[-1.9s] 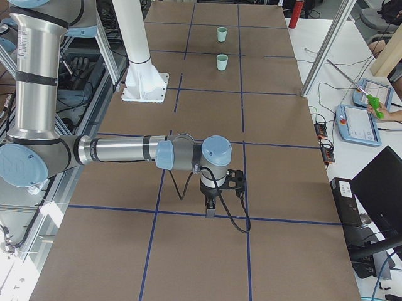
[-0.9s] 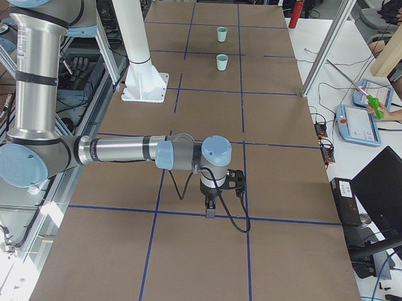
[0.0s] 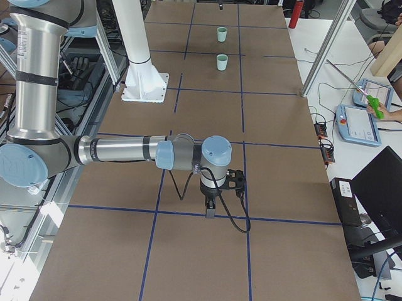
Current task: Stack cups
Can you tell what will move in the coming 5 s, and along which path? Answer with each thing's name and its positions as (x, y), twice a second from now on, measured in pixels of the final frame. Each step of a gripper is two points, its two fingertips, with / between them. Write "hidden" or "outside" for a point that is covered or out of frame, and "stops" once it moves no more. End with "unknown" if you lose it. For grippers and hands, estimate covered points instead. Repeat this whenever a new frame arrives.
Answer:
mint green cup: (222, 34) (222, 34) (222, 34) (222, 34) (222, 33) (222, 33) (229, 23) (230, 28) (228, 40) (227, 47) (226, 50)
robot's left gripper: (222, 8)/(222, 12) (222, 20)/(222, 24) (224, 24)/(225, 28) (221, 29)/(222, 33) (222, 32)/(222, 35) (223, 30)/(223, 30) (230, 17)/(230, 17) (229, 29)/(229, 29) (226, 44)/(226, 44) (225, 48)/(225, 49) (224, 49)/(225, 49)

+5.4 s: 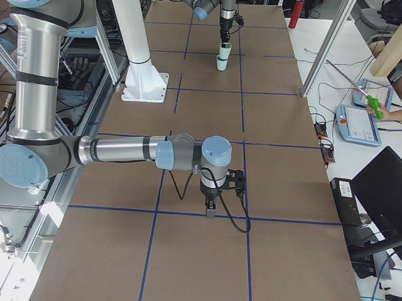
mint green cup: (225, 51) (224, 54) (223, 58) stops
robot's left gripper: (224, 49)/(224, 49) (223, 49)/(224, 50) (222, 48)/(224, 51) (224, 40)/(227, 45) (241, 18)/(241, 24) outside/(239, 4) outside outside outside stops

